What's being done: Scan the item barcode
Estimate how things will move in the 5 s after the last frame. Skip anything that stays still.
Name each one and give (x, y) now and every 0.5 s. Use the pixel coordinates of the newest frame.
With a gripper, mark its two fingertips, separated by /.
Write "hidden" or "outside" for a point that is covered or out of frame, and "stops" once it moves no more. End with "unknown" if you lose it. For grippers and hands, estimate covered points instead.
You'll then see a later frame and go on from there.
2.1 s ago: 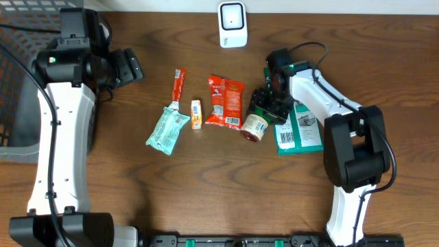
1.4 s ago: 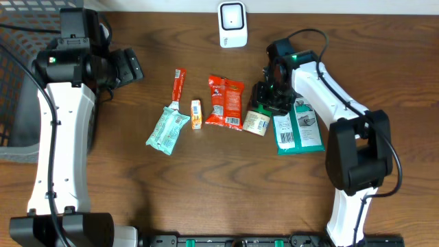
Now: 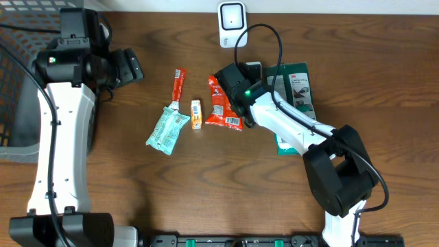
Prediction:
robot's right gripper: (247, 97)/(266, 95) (245, 99)/(271, 97) (243, 81)/(278, 75) (256, 89)/(289, 76) (249, 99)/(278, 86) (247, 112)/(272, 99) (250, 115)/(268, 105) (249, 113)/(268, 103) (250, 114)/(266, 106) (246, 111)/(268, 105) (246, 111)/(268, 105)

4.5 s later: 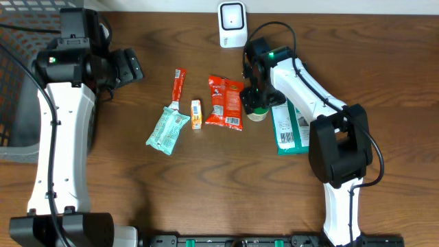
small jar with green lid: (258, 107) (258, 107) (258, 107) (259, 107) (260, 103) (262, 94) (267, 47) hidden hidden hidden hidden
robot's right gripper: (246, 111)/(268, 105) (246, 111)/(268, 105) (246, 111)/(268, 103) (247, 116)/(268, 109) (247, 114)/(267, 106) (250, 103)/(267, 97) (257, 54)/(280, 47) (239, 38)/(260, 34) (217, 3)/outside (216, 2)/(233, 2) outside

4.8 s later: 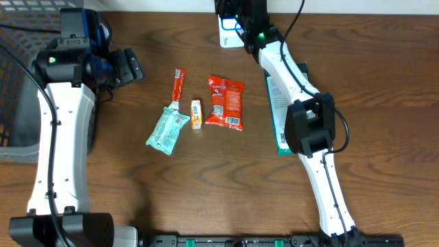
small jar with green lid: hidden hidden hidden hidden hidden (371, 83) (379, 101) (386, 111) (386, 110) hidden hidden
robot's left gripper: (104, 82)/(136, 69) (104, 82)/(136, 69) (104, 82)/(136, 69) (104, 82)/(136, 69) (104, 82)/(136, 69) (104, 82)/(136, 69) (104, 82)/(136, 69) (104, 82)/(136, 69) (104, 82)/(136, 69) (104, 78)/(135, 65) (129, 79)/(144, 73)
robot's right gripper: outside outside outside outside (332, 53)/(352, 59) (364, 88)/(382, 98) (372, 106)/(392, 120) (385, 84)/(412, 104) (355, 73)/(381, 86) (302, 74)/(331, 79) (289, 80)/(319, 79)

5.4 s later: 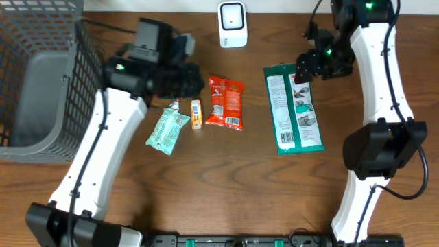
green and white 3M package: (294, 108) (294, 108) (294, 108) (294, 108) (291, 111) (291, 112) (303, 91) (286, 68) (262, 46) (247, 32) (241, 23)
robot's left gripper: (200, 83)/(202, 83) (261, 86)/(262, 86) (284, 98)/(285, 98) (274, 112)/(275, 112) (272, 114)/(273, 114) (270, 114)/(271, 114) (223, 74)/(226, 74) (134, 78)/(142, 75) (90, 81)/(119, 68) stops
robot's right gripper: (297, 81)/(321, 78) (327, 73)/(342, 75) (317, 95)/(330, 97) (306, 106)/(317, 107) (292, 111)/(298, 113) (292, 117)/(292, 117) (302, 95)/(302, 95) (289, 72)/(289, 72) (255, 40)/(255, 40) (234, 23)/(234, 23) outside

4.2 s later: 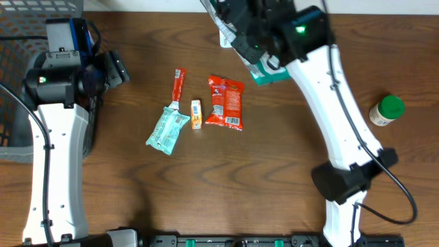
green and white 3M package: (250, 36) (244, 27) (238, 19) (234, 14) (233, 15) (251, 22) (310, 48) (338, 77) (337, 96) (334, 99) (332, 103)
robot's right gripper: (244, 35)/(244, 35) (225, 10)/(225, 10) outside (212, 12)/(212, 12) (202, 24)/(202, 24) outside (317, 26)/(317, 26) (337, 80)/(337, 80) (329, 99)/(346, 98) (335, 83)/(364, 82) (268, 76)/(289, 75)

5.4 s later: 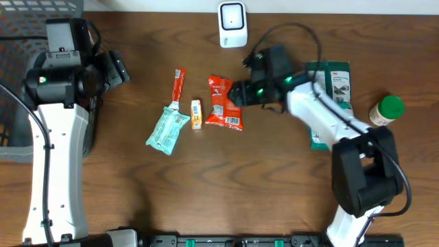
red snack bag: (225, 103) (225, 103) (225, 103) (225, 103) (226, 104) (226, 104) (233, 106) (244, 115) (245, 121) stops
robot's left gripper: (86, 82)/(117, 68) (101, 71)/(120, 62) (201, 88)/(202, 88) (215, 106)/(217, 106) (214, 112)/(215, 112) (212, 113)/(213, 113) (212, 100)/(215, 100) (213, 90)/(217, 90) (231, 122)/(235, 122) (232, 134)/(235, 135) (223, 136)/(226, 137)
robot's right gripper: (228, 96)/(248, 94) (222, 107)/(245, 106) (239, 99)/(259, 103) (240, 101)/(259, 105) (230, 102)/(245, 105) (226, 104)/(233, 104) (234, 101)/(236, 102) (251, 122)/(255, 124) (241, 116)/(257, 123) (244, 113)/(260, 119) (248, 114)/(259, 118)

